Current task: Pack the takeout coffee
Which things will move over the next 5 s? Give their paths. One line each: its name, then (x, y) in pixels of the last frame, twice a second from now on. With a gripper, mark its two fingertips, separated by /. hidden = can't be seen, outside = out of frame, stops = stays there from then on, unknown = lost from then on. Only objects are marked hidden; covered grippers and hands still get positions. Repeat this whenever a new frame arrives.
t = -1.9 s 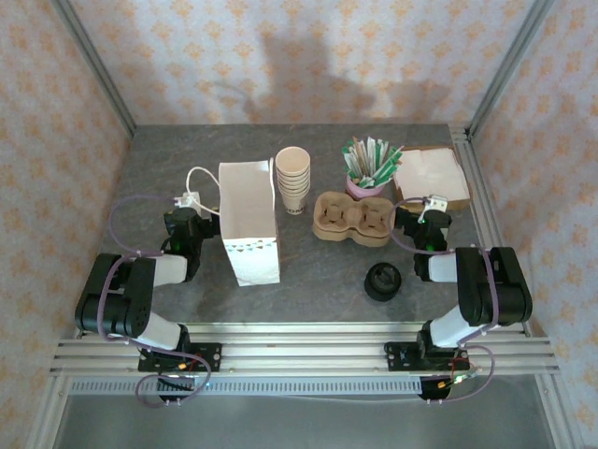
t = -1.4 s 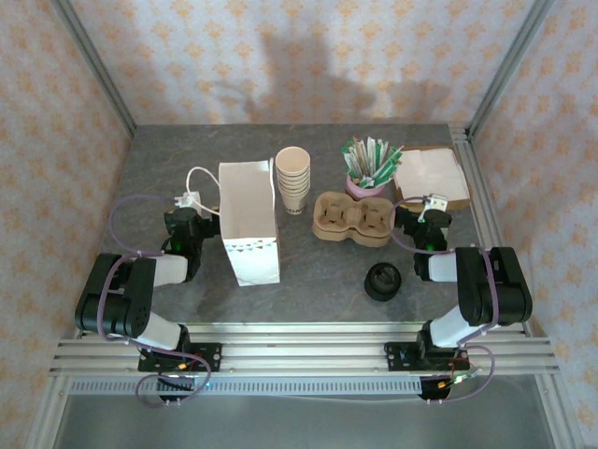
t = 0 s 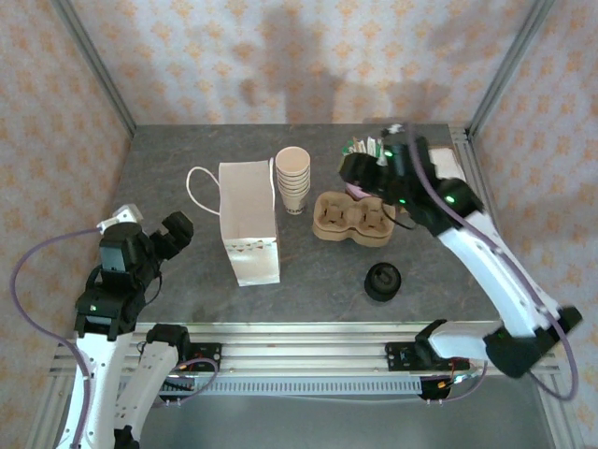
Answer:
black paper cup: (293, 168) (293, 168) (293, 168) (293, 168) (293, 168) (292, 165) (292, 160) (299, 136) (313, 192) (324, 261) (321, 266)
robot's left gripper: (151, 239)/(181, 218) (154, 245)/(184, 224) (154, 245)/(184, 224) (155, 246)/(185, 226) (155, 247)/(184, 225) (153, 247)/(182, 225) (153, 247)/(182, 225) (153, 247)/(182, 225) (161, 248)/(189, 227) (179, 255)/(199, 242) (201, 273)/(212, 269)
robot's right gripper: (347, 165)/(365, 172) (305, 154)/(320, 158) (304, 151)/(315, 154) (305, 155)/(313, 157) (306, 155)/(312, 156) (307, 156)/(309, 156) (307, 149)/(307, 149) (317, 125)/(317, 125) (352, 176)/(352, 176) (344, 251)/(344, 251) (340, 253)/(340, 253)

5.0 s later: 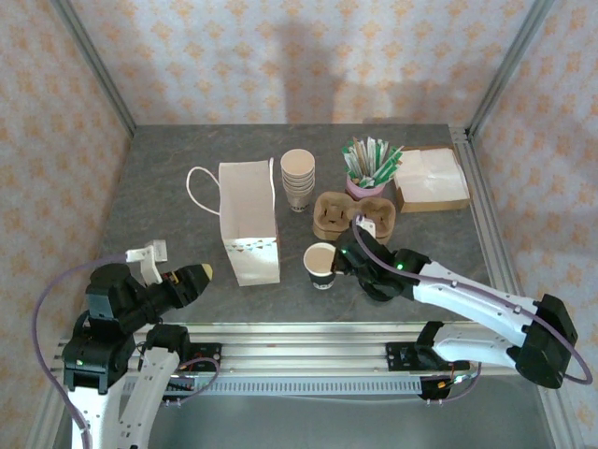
white paper bag: (249, 223) (249, 223) (249, 223) (249, 223) (247, 218) (245, 211) (244, 205) stops
robot's left gripper: (199, 271)/(210, 268) (213, 279)/(222, 275) (221, 277)/(229, 273) (236, 279)/(244, 277) (232, 272)/(243, 268) (219, 260)/(235, 253) (209, 252)/(224, 244) (240, 271)/(253, 268) (259, 280)/(273, 280) (258, 275)/(272, 274) (258, 274)/(272, 274)
robot's right gripper: (340, 253)/(340, 253) (340, 253)/(340, 253) (334, 251)/(349, 254) (358, 244)/(392, 250) (380, 264)/(414, 273) (380, 272)/(414, 281) (372, 272)/(405, 282) (371, 274)/(402, 284) (370, 273)/(399, 282) stops

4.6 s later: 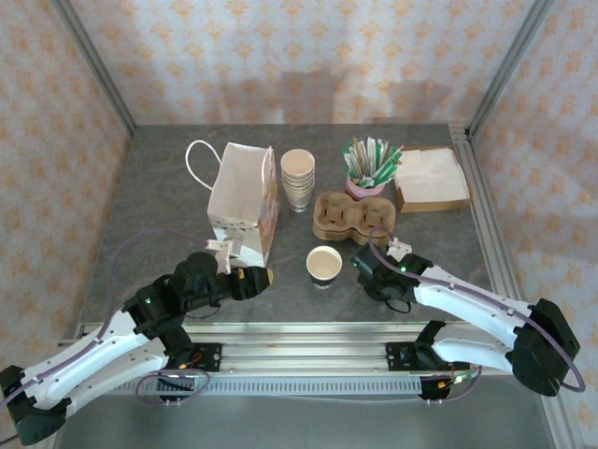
black plastic lid: (383, 278) (383, 278) (382, 273) (354, 265) (329, 259) (323, 260) stops
robot's right gripper: (371, 273)/(397, 283) (373, 274)/(395, 282) (377, 267)/(399, 275) (355, 249)/(378, 253) (322, 259)/(344, 257) (316, 261)/(338, 260) stops

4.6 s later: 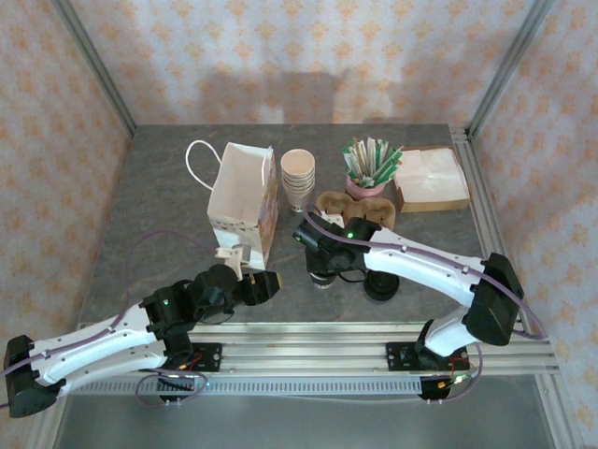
robot's left gripper: (265, 279)/(280, 278) (264, 278)/(279, 277) (264, 278)/(279, 277) (264, 278)/(279, 277) (264, 279)/(279, 277) (267, 282)/(282, 281) (273, 286)/(289, 286) (275, 282)/(291, 281) (276, 281)/(292, 280) (292, 271)/(300, 270) (295, 261)/(302, 259)
robot's right gripper: (316, 261)/(339, 259) (317, 260)/(340, 258) (316, 260)/(338, 259) (316, 261)/(338, 260) (315, 265)/(338, 262) (312, 264)/(334, 265) (312, 263)/(338, 264) (309, 263)/(339, 266) (311, 257)/(338, 261) (335, 269)/(357, 274) (332, 261)/(351, 268)

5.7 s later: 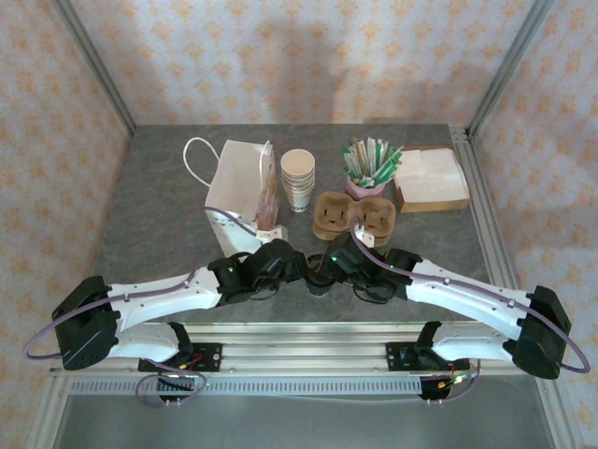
robot's left gripper: (300, 262)/(304, 261) (302, 265)/(307, 264) (304, 269)/(309, 268) (303, 273)/(308, 271) (292, 278)/(302, 277) (299, 284)/(309, 283) (302, 284)/(311, 282) (302, 282)/(311, 280) (303, 283)/(312, 279) (292, 282)/(300, 277) (295, 278)/(303, 273)

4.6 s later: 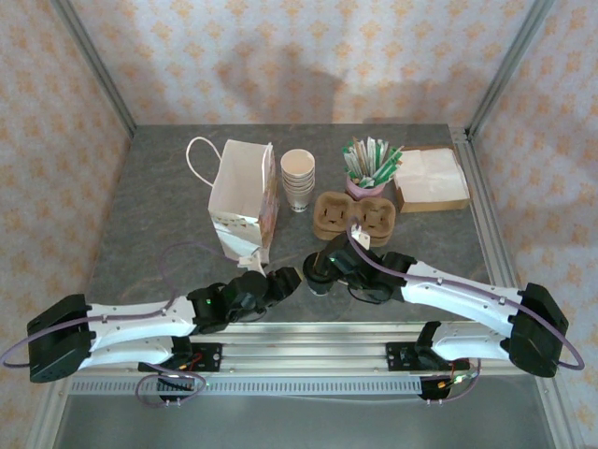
robot's left gripper: (293, 280)/(300, 274) (296, 279)/(304, 273) (299, 279)/(306, 274) (304, 283)/(311, 278) (309, 282)/(315, 277) (305, 280)/(315, 276) (303, 272)/(315, 268) (279, 258)/(292, 257) (231, 235)/(245, 233) (206, 234)/(220, 230) (194, 238)/(209, 235)
robot's right gripper: (324, 262)/(341, 268) (323, 261)/(340, 268) (322, 261)/(338, 267) (324, 264)/(341, 270) (327, 261)/(343, 268) (326, 259)/(343, 266) (332, 260)/(353, 267) (337, 235)/(359, 235) (349, 243)/(359, 224) (360, 232)/(362, 216) (352, 228)/(353, 212)

